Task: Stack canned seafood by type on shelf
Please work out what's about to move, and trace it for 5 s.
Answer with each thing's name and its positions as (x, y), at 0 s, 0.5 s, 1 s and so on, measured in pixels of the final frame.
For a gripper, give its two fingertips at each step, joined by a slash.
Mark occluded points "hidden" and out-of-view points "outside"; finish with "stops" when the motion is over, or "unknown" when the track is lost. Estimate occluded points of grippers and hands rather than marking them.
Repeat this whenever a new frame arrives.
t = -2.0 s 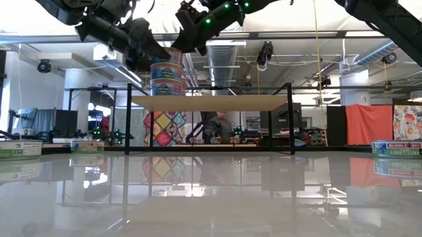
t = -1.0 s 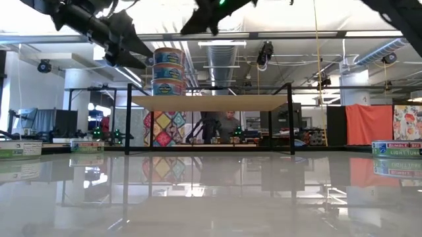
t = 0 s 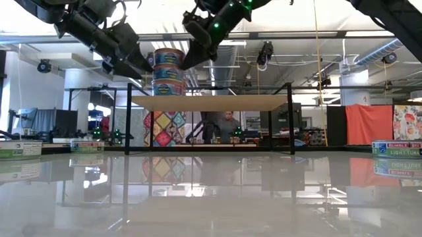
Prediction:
robot's left gripper: (142, 79)/(153, 72) (138, 80)/(149, 76) (142, 78)/(154, 74) (139, 73)/(151, 70) (131, 56)/(142, 50) (136, 54)/(138, 40) (139, 43)/(128, 17) (129, 27)/outside (95, 1)/outside (96, 10)/outside (139, 83)/(61, 23)
robot's right gripper: (182, 66)/(182, 66) (192, 71)/(192, 71) (183, 67)/(183, 67) (184, 63)/(184, 63) (191, 52)/(192, 52) (198, 55)/(198, 55) (197, 50)/(197, 50) (230, 55)/(230, 55) outside outside (381, 138)/(381, 138)

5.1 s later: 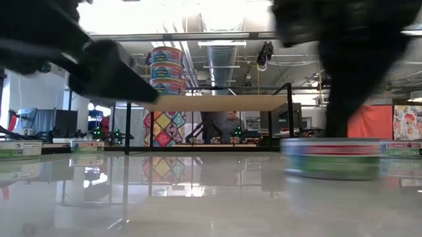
green Bumble Bee tuna can: (331, 158) (304, 157) (298, 157) (297, 157) (291, 158) (288, 158) (285, 158) (283, 158) (281, 157) (272, 118) (257, 55)
robot's left gripper: (153, 96)/(85, 47) (213, 119)/(195, 104) (249, 166)/(244, 176) (246, 168)/(245, 179) (269, 162)/(276, 178) (272, 163)/(279, 178) (272, 168)/(276, 180) (275, 164)/(281, 173) (277, 157)/(287, 160) (267, 124)/(279, 114) (250, 68)/(264, 56)
robot's right gripper: (328, 136)/(328, 136) (332, 102)/(332, 102) (353, 137)/(353, 137) (350, 149)/(350, 149) (331, 151)/(331, 151) (293, 143)/(293, 143) (343, 142)/(342, 142) (313, 147)/(313, 147) (313, 148)/(313, 148) (334, 101)/(334, 102) (299, 16)/(299, 17)

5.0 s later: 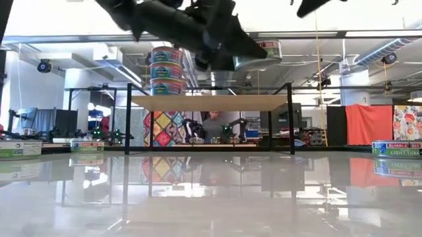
green Bumble Bee tuna can: (257, 55) (254, 64) (251, 74) (248, 84) (250, 84) (248, 90) (248, 92) (249, 92) (247, 92) (243, 92) (239, 93)
robot's left gripper: (250, 68)/(264, 56) (247, 78)/(262, 73) (239, 89)/(260, 87) (235, 87)/(259, 85) (237, 88)/(261, 85) (234, 92)/(257, 90) (233, 84)/(256, 82) (224, 44)/(247, 44) (156, 42)/(175, 57) (129, 59)/(149, 73) (124, 61)/(145, 74)
robot's right gripper: (299, 16)/(299, 17) (270, 23)/(270, 23) (258, 50)/(259, 50) (251, 64)/(251, 64) (246, 69)/(246, 69) (246, 89)/(246, 89) (247, 85)/(247, 85) (249, 64)/(249, 65) (233, 82)/(233, 82) (223, 90)/(223, 90) (233, 75)/(233, 75)

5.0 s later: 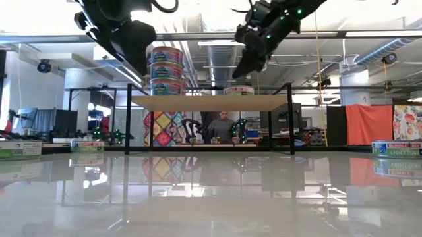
green Bumble Bee tuna can: (239, 93) (242, 94) (247, 96) stops
robot's left gripper: (124, 61)/(145, 74) (123, 62)/(143, 74) (123, 61)/(144, 73) (123, 61)/(144, 73) (124, 61)/(145, 73) (124, 61)/(145, 73) (126, 60)/(147, 72) (126, 60)/(147, 72) (130, 60)/(150, 71) (184, 59)/(200, 54) (182, 61)/(184, 47)
robot's right gripper: (233, 75)/(233, 75) (249, 90)/(249, 90) (255, 90)/(255, 90) (261, 87)/(261, 87) (263, 92)/(263, 92) (258, 88)/(258, 88) (243, 93)/(243, 93) (243, 92)/(243, 92) (253, 48)/(253, 48) (344, 60)/(344, 60) (403, 121)/(403, 121)

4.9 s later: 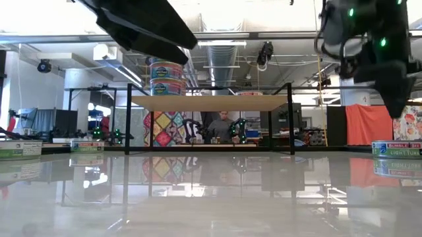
green Bumble Bee tuna can: (399, 149) (399, 149) (366, 150) (260, 153) (215, 154) (214, 155) (211, 155) (209, 155) (211, 155) (213, 155) (215, 130)
robot's left gripper: (187, 60)/(194, 44) (141, 85)/(113, 87) (114, 130)/(84, 149) (133, 120)/(126, 121) (147, 133)/(139, 137) (169, 153)/(168, 169) (192, 162)/(197, 177) (201, 159)/(210, 169) (209, 158)/(222, 164) (208, 162)/(223, 168) (208, 145)/(225, 142)
robot's right gripper: (399, 115)/(399, 115) (401, 133)/(401, 133) (369, 142)/(369, 142) (261, 145)/(261, 145) (219, 97)/(219, 97) (277, 141)/(277, 141) (246, 163)/(247, 163) (238, 162)/(238, 162) (241, 164)/(241, 164) (243, 164)/(243, 164) (252, 96)/(252, 96)

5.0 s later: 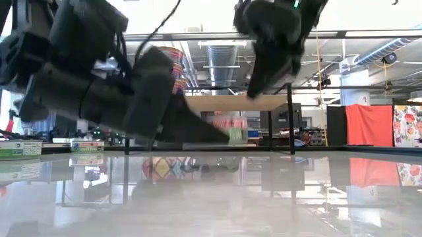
green Bumble Bee tuna can: (215, 130) (243, 77) (250, 59) (257, 73) (254, 78) (252, 83) (251, 85) (251, 84) (251, 84) (252, 85) (249, 87)
robot's left gripper: (208, 145)/(225, 142) (227, 81)/(257, 80) (237, 67)/(266, 61) (243, 78)/(272, 78) (237, 86)/(266, 84) (237, 88)/(266, 86) (236, 93)/(266, 90) (236, 89)/(266, 87) (236, 87)/(266, 86) (237, 93)/(266, 90) (235, 94)/(262, 92)
robot's right gripper: (252, 96)/(252, 96) (259, 25)/(259, 25) (255, 39)/(255, 39) (255, 57)/(255, 57) (257, 63)/(257, 63) (250, 76)/(250, 76) (252, 85)/(252, 85) (254, 87)/(254, 88) (256, 89)/(256, 89) (249, 75)/(249, 75) (248, 81)/(248, 81)

